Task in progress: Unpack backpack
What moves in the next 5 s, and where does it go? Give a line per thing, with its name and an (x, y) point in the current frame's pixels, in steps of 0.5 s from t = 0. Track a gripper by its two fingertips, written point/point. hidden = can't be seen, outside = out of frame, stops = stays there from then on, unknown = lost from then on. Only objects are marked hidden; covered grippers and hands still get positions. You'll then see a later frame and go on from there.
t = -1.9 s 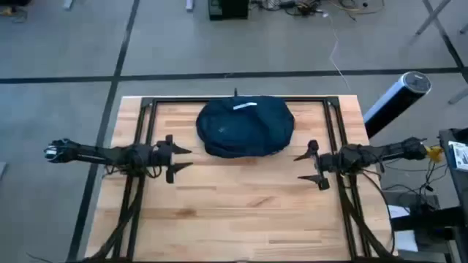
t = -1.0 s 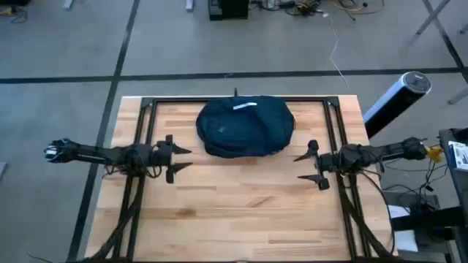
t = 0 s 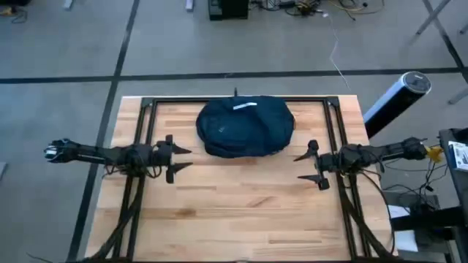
left gripper: (192, 152)/(193, 163) (192, 151)/(193, 162) (192, 147)/(193, 159) (194, 145)/(195, 156) (200, 129)/(205, 140) (207, 123)/(213, 135) (207, 110)/(215, 127) (208, 106)/(216, 125) (210, 112)/(218, 131) (211, 101)/(220, 121) (215, 105)/(223, 124)

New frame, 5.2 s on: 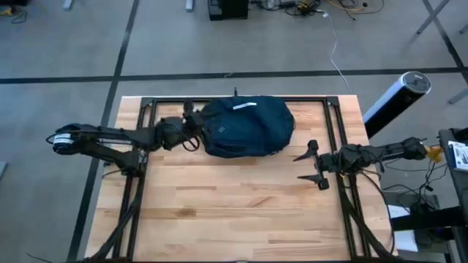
dark blue backpack: (245, 126) (245, 126) (245, 126) (245, 126) (245, 126) (245, 126) (245, 126) (245, 126) (245, 126) (248, 137) (250, 148)
left gripper: (218, 113)/(224, 131) (222, 134)/(226, 151) (226, 144)/(229, 157) (231, 147)/(233, 156) (228, 149)/(230, 158) (220, 151)/(223, 160) (216, 148)/(219, 156) (211, 148)/(213, 153) (210, 145)/(211, 147) (221, 161)/(221, 163) (228, 179)/(228, 181)
right gripper: (293, 161)/(297, 178) (293, 161)/(297, 178) (293, 161)/(297, 178) (293, 161)/(297, 178) (294, 159)/(298, 176) (296, 154)/(300, 173) (290, 152)/(292, 169) (268, 157)/(268, 173) (250, 160)/(249, 173) (249, 161)/(248, 173) (249, 169)/(249, 181)

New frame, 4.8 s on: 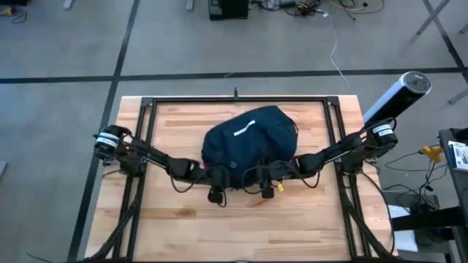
right gripper: (252, 164)/(252, 177) (245, 176)/(246, 188) (237, 178)/(238, 189) (234, 178)/(235, 189) (232, 180)/(234, 189) (229, 182)/(232, 189) (228, 182)/(230, 187) (228, 182)/(229, 185) (229, 182)/(229, 184) (231, 181)/(232, 184) (241, 182)/(241, 184)

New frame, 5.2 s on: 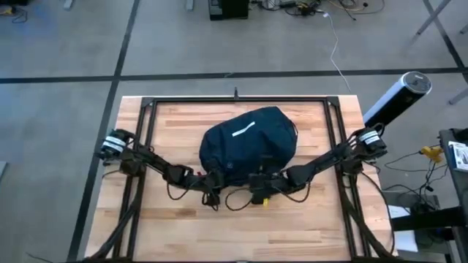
dark blue backpack: (248, 148) (248, 148) (248, 148) (248, 148) (244, 145) (236, 141) (236, 142) (236, 143) (237, 144) (232, 146) (224, 145)
left gripper: (224, 182)/(224, 184) (224, 182)/(224, 184) (224, 182)/(224, 184) (223, 181)/(223, 183) (218, 178)/(218, 180) (200, 155)/(203, 164) (222, 161)/(223, 169) (245, 166)/(244, 175) (252, 173)/(251, 176) (229, 172)/(229, 175) (200, 159)/(202, 162)
right gripper: (245, 183)/(245, 185) (241, 179)/(241, 181) (240, 176)/(241, 179) (245, 178)/(246, 180) (274, 167)/(275, 169) (277, 163)/(278, 165) (270, 168)/(271, 170) (264, 173)/(264, 175) (264, 174)/(265, 177) (270, 169)/(270, 171) (265, 167)/(266, 169)

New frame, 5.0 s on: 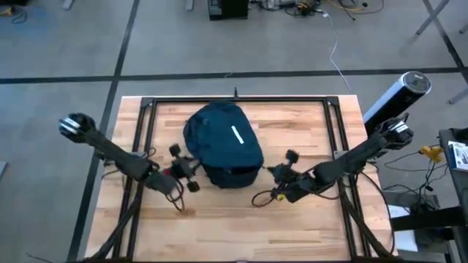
dark blue backpack: (224, 145) (220, 146) (220, 146) (220, 146) (220, 148) (219, 151) (217, 165) (215, 176) (216, 175) (217, 173) (218, 168)
white plastic package: hidden hidden hidden hidden hidden hidden hidden (216, 180) (219, 178) (222, 176) (223, 174)
left gripper: (200, 159)/(202, 162) (206, 161)/(209, 176) (239, 182)/(234, 195) (249, 174)/(247, 182) (244, 178)/(242, 183) (238, 181)/(237, 185) (225, 192)/(225, 195) (206, 200)/(208, 203) (205, 184)/(206, 187) (207, 163)/(208, 166) (209, 129)/(209, 132)
right gripper: (265, 167)/(266, 169) (251, 180)/(252, 182) (249, 179)/(250, 181) (251, 180)/(252, 182) (256, 176)/(257, 179) (261, 173)/(262, 175) (255, 176)/(255, 178) (249, 154)/(250, 156) (254, 141)/(254, 144) (260, 133)/(261, 136) (255, 143)/(257, 150)

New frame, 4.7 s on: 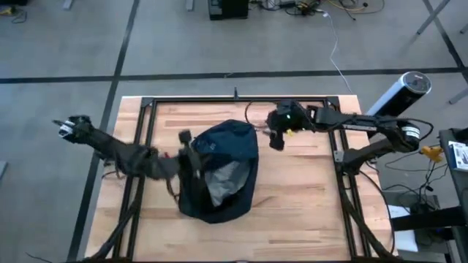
dark blue backpack: (218, 172) (218, 165) (219, 161) (224, 158) (230, 155) (231, 155) (229, 154) (232, 152) (232, 152) (229, 153) (224, 154)
white plastic package: (224, 175) (223, 174) (226, 172) (234, 165) (240, 156) (240, 156) (238, 152) (255, 146) (281, 131) (292, 125) (298, 130)
left gripper: (208, 155)/(209, 158) (209, 111)/(210, 114) (205, 101)/(205, 104) (197, 117)/(198, 121) (196, 137)/(196, 144) (203, 149)/(201, 159) (207, 153)/(205, 161) (207, 155)/(206, 159) (205, 155)/(205, 158) (205, 159)/(204, 162) (204, 164)/(203, 168)
right gripper: (263, 129)/(263, 132) (250, 153)/(252, 162) (242, 170)/(245, 181) (241, 172)/(245, 183) (244, 164)/(248, 177) (241, 165)/(245, 176) (238, 158)/(241, 164) (262, 137)/(263, 140) (294, 113)/(294, 116) (301, 114)/(302, 117) (295, 131)/(296, 135)

